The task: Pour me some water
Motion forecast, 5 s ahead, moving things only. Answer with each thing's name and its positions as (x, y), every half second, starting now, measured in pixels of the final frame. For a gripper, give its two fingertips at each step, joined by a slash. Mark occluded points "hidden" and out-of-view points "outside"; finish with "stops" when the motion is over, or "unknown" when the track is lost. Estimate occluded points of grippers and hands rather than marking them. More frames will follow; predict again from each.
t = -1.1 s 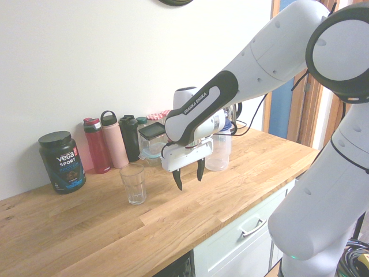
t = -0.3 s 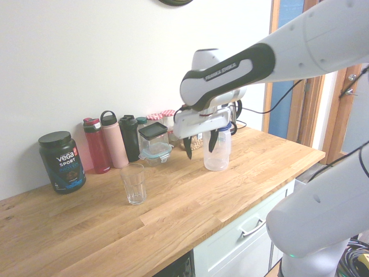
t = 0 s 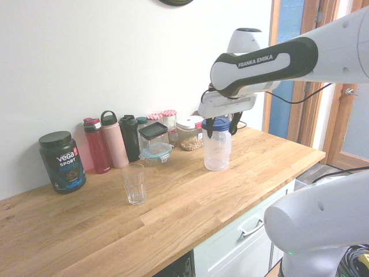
clear pitcher with blue lid: (217, 144) (217, 144) (216, 144) (215, 144) (212, 143) (212, 142) (211, 138) (190, 135) (167, 153) (162, 156) (161, 152)
robot gripper: (210, 138)/(231, 134) (221, 138)/(240, 134) (216, 144)/(233, 139) (215, 146)/(229, 142) (217, 146)/(225, 142) (219, 145)/(224, 142) (219, 139)/(223, 136) (202, 132)/(206, 129) (179, 146)/(182, 143) (173, 148)/(175, 144) (169, 143)/(172, 140)

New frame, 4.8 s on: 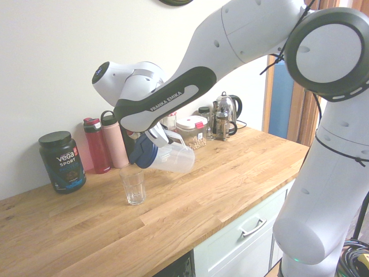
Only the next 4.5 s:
clear pitcher with blue lid: (161, 153) (160, 151) (159, 148) (163, 136) (177, 126) (203, 126) (211, 132) (210, 130) (209, 135) (207, 140)
robot gripper: (170, 144)/(172, 141) (168, 141)/(170, 138) (167, 138)/(169, 134) (173, 126)/(175, 123) (189, 118)/(192, 114) (214, 120)/(218, 117) (220, 132)/(224, 129) (216, 136)/(221, 134) (213, 140)/(218, 138) (210, 144)/(215, 142)

